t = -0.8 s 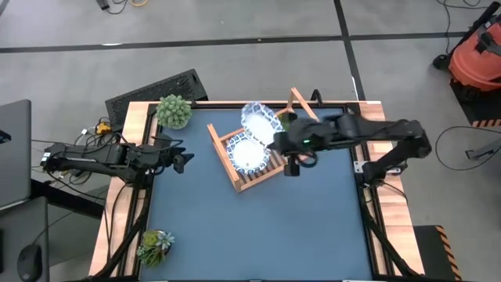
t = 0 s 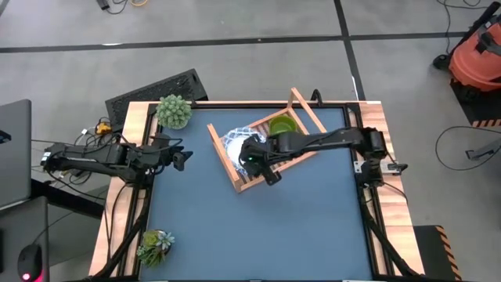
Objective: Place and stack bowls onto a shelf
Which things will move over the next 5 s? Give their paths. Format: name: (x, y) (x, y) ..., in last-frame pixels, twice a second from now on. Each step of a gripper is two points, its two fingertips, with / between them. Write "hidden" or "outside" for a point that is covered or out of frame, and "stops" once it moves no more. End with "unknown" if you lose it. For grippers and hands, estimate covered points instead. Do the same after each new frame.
robot's left gripper: (184, 149)/(192, 153) (184, 149)/(192, 153) (184, 149)/(192, 153) (185, 152)/(193, 157) (190, 139)/(196, 146) (172, 131)/(175, 140) (182, 144)/(185, 153) (193, 153)/(195, 162) (193, 156)/(195, 165) stops
robot's right gripper: (255, 162)/(255, 162) (256, 166)/(255, 164) (259, 167)/(257, 160) (275, 147)/(275, 138) (318, 137)/(318, 127) (332, 147)/(331, 138) (328, 155)/(327, 147) (319, 159)/(318, 151) (314, 156)/(315, 149) stops

